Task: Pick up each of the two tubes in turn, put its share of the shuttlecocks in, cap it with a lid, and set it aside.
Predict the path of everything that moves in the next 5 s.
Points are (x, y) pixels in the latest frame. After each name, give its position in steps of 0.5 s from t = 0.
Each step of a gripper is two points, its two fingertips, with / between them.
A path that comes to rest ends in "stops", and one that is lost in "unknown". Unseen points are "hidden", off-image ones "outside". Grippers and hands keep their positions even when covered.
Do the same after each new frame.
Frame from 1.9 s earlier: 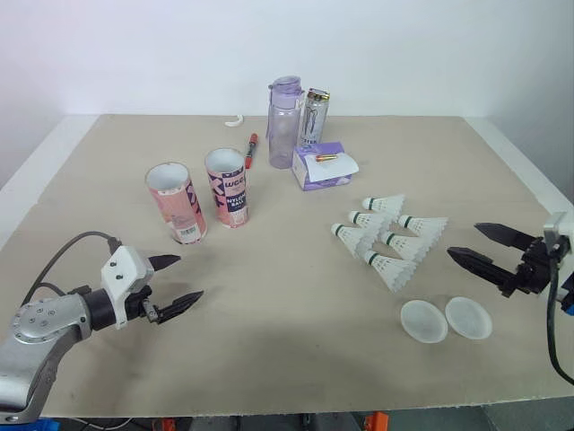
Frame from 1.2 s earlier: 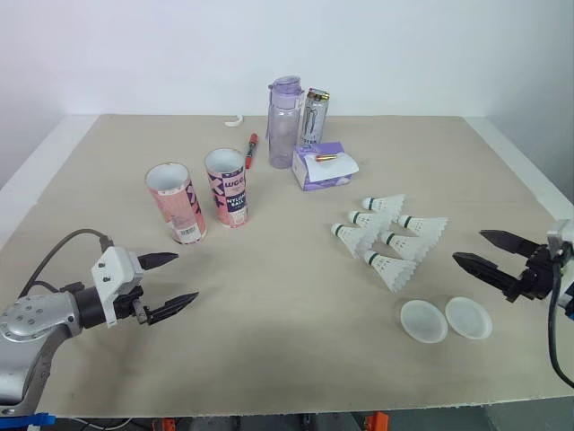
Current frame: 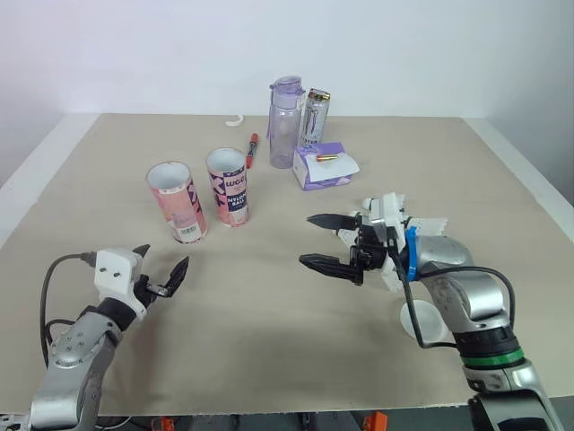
pink shuttlecock tube: (177, 203) (175, 202) (175, 202) (175, 201) (181, 200) (186, 197) (180, 215) (234, 244) (285, 269) (297, 266) (299, 264)
left gripper: (150, 244)/(188, 257) (160, 233)/(193, 248) (169, 218)/(199, 233) (172, 214)/(203, 229) (181, 212)/(212, 227) (186, 208)/(216, 223) (180, 224)/(209, 242) (227, 249)/(239, 277) (267, 271)/(264, 299) (276, 269)/(273, 296) (277, 268)/(275, 295)
right gripper: (306, 219)/(299, 259) (297, 219)/(290, 260) (299, 219)/(291, 260) (303, 220)/(296, 260) (310, 221)/(303, 261) (312, 223)/(303, 263) (314, 234)/(306, 277) (335, 247)/(324, 292) (384, 262)/(358, 296) (414, 275)/(380, 290) (410, 277)/(375, 284)

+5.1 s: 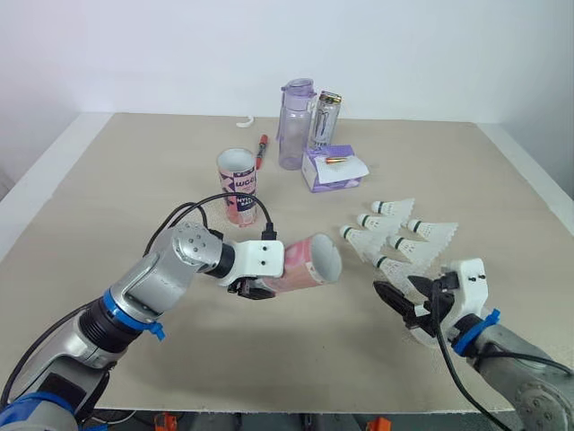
white shuttlecock: (399, 273) (402, 270) (403, 268) (401, 237) (357, 235) (325, 249) hidden hidden hidden hidden hidden
white shuttlecock: (361, 241) (361, 241) (361, 241) (361, 241) hidden (364, 242) (361, 241) (360, 241) (360, 241) (360, 238) (357, 229)
right gripper: (407, 277)/(373, 283) (402, 272)/(385, 274) (398, 270)/(389, 271) (397, 247)/(391, 251) (358, 249)/(353, 254) (337, 235)/(338, 272) (380, 229)/(351, 257) (384, 245)/(350, 255) (367, 242)/(337, 250) (355, 239)/(343, 241) (347, 231)/(340, 233)

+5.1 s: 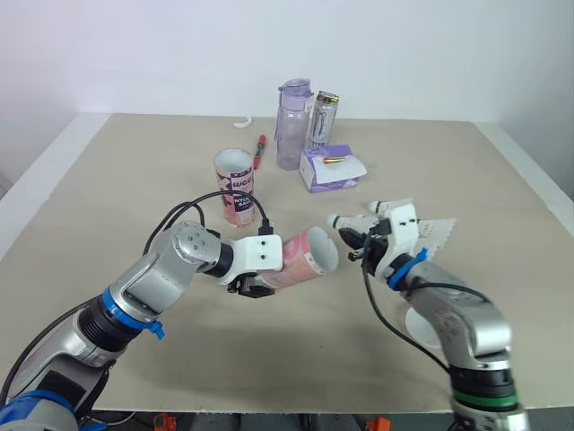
white shuttlecock: (356, 226) (380, 213) (346, 233) (331, 242) (320, 248) (314, 252) (314, 253) (315, 253) (316, 253) (317, 253) hidden
white shuttlecock: (413, 247) (413, 247) hidden hidden hidden (414, 247) (416, 247) (414, 246) (396, 240) (378, 233) (354, 241)
right gripper: (345, 229)/(339, 231) (376, 225)/(371, 231) (358, 237)/(341, 252) (386, 243)/(362, 259) (426, 248)/(396, 263) (442, 250)/(414, 262) (424, 250)/(407, 256) (406, 249)/(399, 251) (388, 248)/(383, 252) (371, 247)/(367, 253) (357, 239)/(354, 248)

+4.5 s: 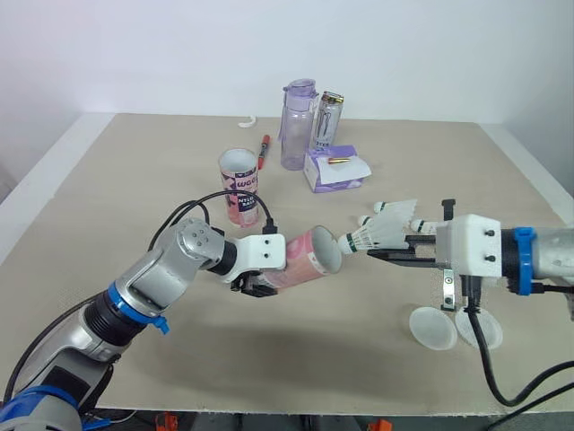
pink shuttlecock tube: (300, 259) (301, 258) (302, 257) (303, 257) (298, 258) (298, 258) (307, 260) (313, 263) (315, 269) stops
white shuttlecock: (378, 233) (354, 241) (330, 248) (314, 252) hidden (309, 253) (313, 249) (315, 249) (317, 255) stops
left gripper: (280, 264)/(279, 293) (280, 264)/(279, 292) (281, 263)/(280, 292) (283, 262)/(282, 291) (278, 261)/(277, 289) (279, 264)/(278, 292) (305, 265)/(308, 297) (321, 267)/(326, 303) (321, 272)/(326, 308) stops
right gripper: (371, 247)/(367, 253) (357, 239)/(354, 248) (343, 230)/(341, 243) (314, 251)/(314, 257) (291, 252)/(291, 258) (309, 228)/(308, 233) (379, 263)/(378, 268) (424, 284)/(422, 294) (430, 285)/(427, 310) (434, 287)/(430, 323) (430, 288)/(430, 326)

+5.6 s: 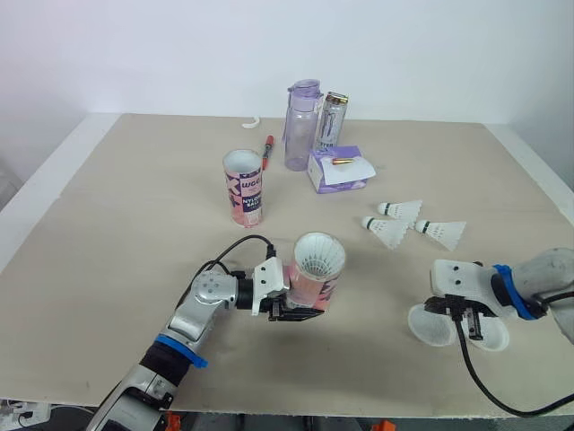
white plastic lid: (432, 325) (382, 290) (331, 256) (329, 252) (328, 252) (327, 253) (325, 253) (325, 253) (320, 251) (317, 251) (314, 251)
right gripper: (425, 304)/(424, 309) (371, 265)/(372, 271) (317, 227)/(319, 233) (317, 226)/(319, 233) (313, 222)/(321, 239) (308, 216)/(323, 246) (319, 207)/(325, 228) (316, 241)/(317, 249) (309, 247)/(310, 253) (301, 245)/(302, 251) (292, 243)/(293, 249)

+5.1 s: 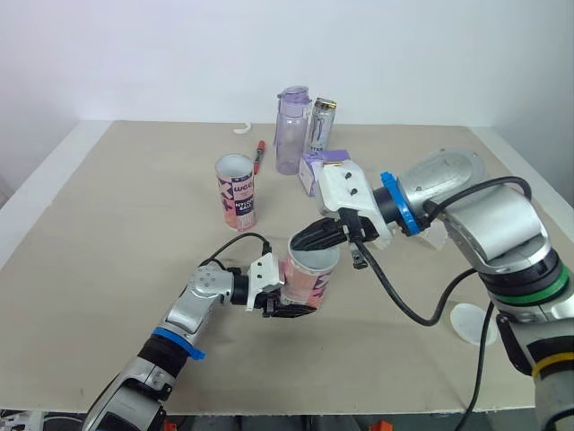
pink shuttlecock tube: (309, 270) (315, 274) (317, 276) (314, 275) (306, 274) (297, 272) (303, 272) (294, 272) (287, 270) (368, 246) (448, 221)
white plastic lid: (314, 251) (320, 256) (323, 259) (319, 258) (310, 255) (299, 250) (309, 252) (295, 251) (288, 250) (380, 222) (473, 194)
left gripper: (314, 272)/(317, 309) (318, 277)/(321, 314) (319, 279)/(322, 316) (317, 277)/(319, 315) (301, 276)/(304, 317) (278, 275)/(280, 319) (262, 281)/(265, 327) (259, 281)/(264, 327) (255, 281)/(259, 327) (264, 280)/(268, 327) (273, 279)/(276, 327)
right gripper: (291, 242)/(291, 249) (310, 242)/(311, 249) (345, 240)/(346, 246) (386, 240)/(385, 246) (362, 253)/(357, 270) (329, 264)/(319, 298) (308, 274)/(291, 314) (292, 273)/(277, 313) (284, 272)/(269, 309) (354, 251)/(329, 282) (423, 230)/(388, 254)

